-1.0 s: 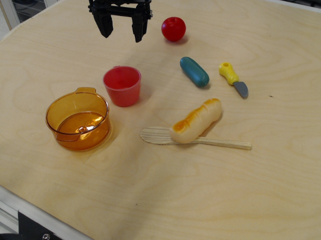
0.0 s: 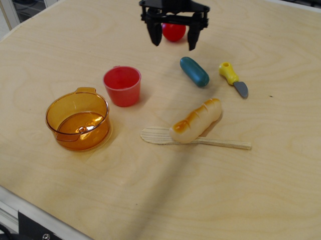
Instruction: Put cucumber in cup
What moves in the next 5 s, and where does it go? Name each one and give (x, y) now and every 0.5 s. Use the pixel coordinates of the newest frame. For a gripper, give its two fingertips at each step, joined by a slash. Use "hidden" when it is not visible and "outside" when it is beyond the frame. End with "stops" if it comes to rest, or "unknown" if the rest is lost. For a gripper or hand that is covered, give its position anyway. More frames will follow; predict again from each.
teal toy cucumber: (195, 71) (195, 71) (195, 71) (195, 71) (192, 73) (175, 64) (142, 52) (129, 57) (129, 59) (131, 67) (123, 78)
black robot gripper: (156, 46)/(192, 49) (174, 59)/(207, 57) (169, 59)/(201, 55) (175, 69)/(202, 65) (181, 74)/(198, 70) (166, 63)/(185, 63) (138, 49)/(156, 53) (128, 53)/(145, 58) (129, 53)/(145, 59) (127, 53)/(148, 60) (120, 56)/(152, 65)

